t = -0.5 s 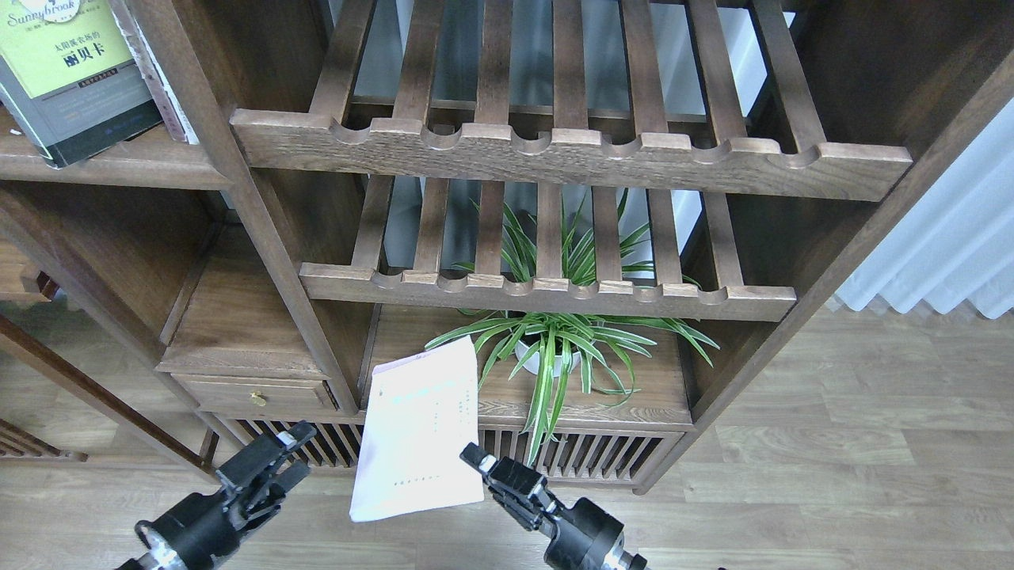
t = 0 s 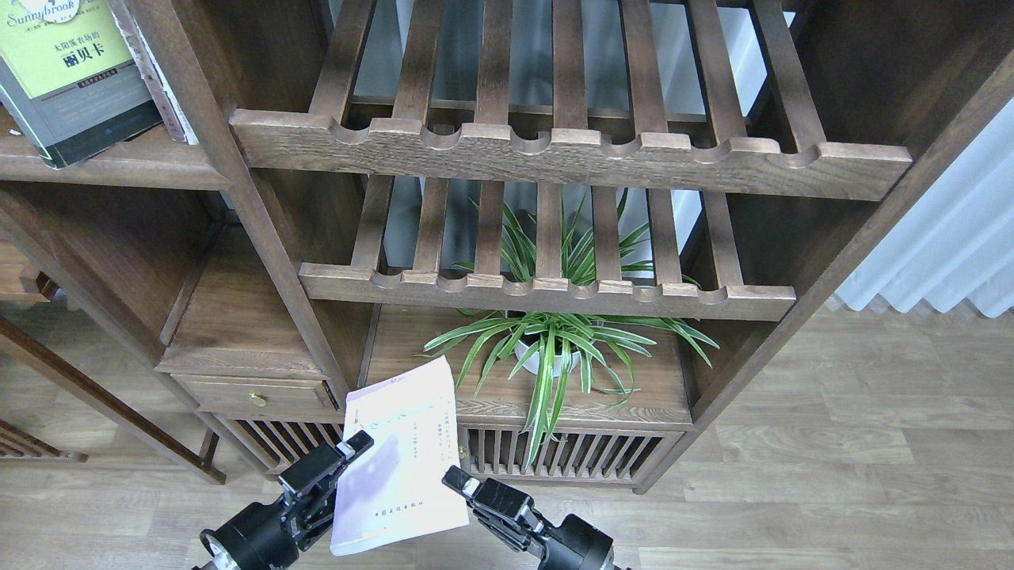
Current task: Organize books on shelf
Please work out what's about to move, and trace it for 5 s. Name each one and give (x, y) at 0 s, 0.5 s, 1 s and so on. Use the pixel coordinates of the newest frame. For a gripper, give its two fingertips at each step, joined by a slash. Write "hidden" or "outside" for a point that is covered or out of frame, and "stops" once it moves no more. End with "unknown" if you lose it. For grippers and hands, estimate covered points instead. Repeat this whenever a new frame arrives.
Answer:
pale lavender book: (399, 456) (322, 417) (244, 377) (152, 311) (89, 263) (40, 188) (30, 97) (15, 23) (35, 5) (55, 4) (79, 20)
green and grey book: (68, 62) (68, 62) (68, 62) (68, 62) (67, 61) (62, 63) (64, 69) (65, 73) (62, 76) stops
robot's left gripper: (378, 439)/(399, 460) (387, 441)/(391, 444) (269, 397)/(273, 400) (131, 285)/(136, 290) (64, 235)/(70, 240) outside outside outside outside outside outside
robot's right gripper: (450, 475)/(447, 480) (471, 456)/(435, 507) (482, 450)/(438, 515) (485, 450)/(441, 515) stops

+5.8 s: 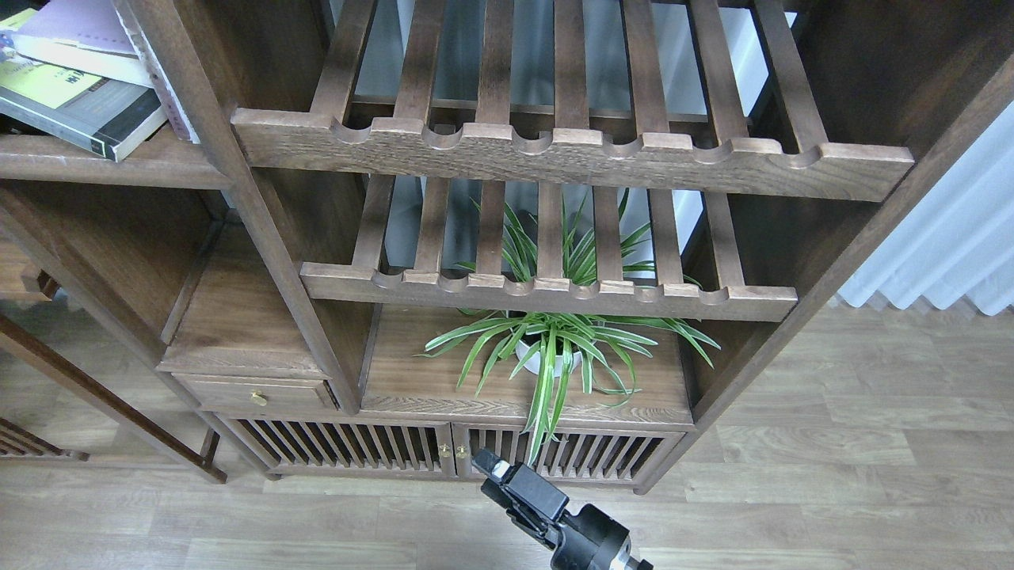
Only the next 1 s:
robot's left gripper: outside (17, 83)/(90, 150) (109, 218)/(176, 277)
robot's right gripper: (503, 439)/(457, 499) (509, 428)/(463, 486) (517, 421)/(469, 478)

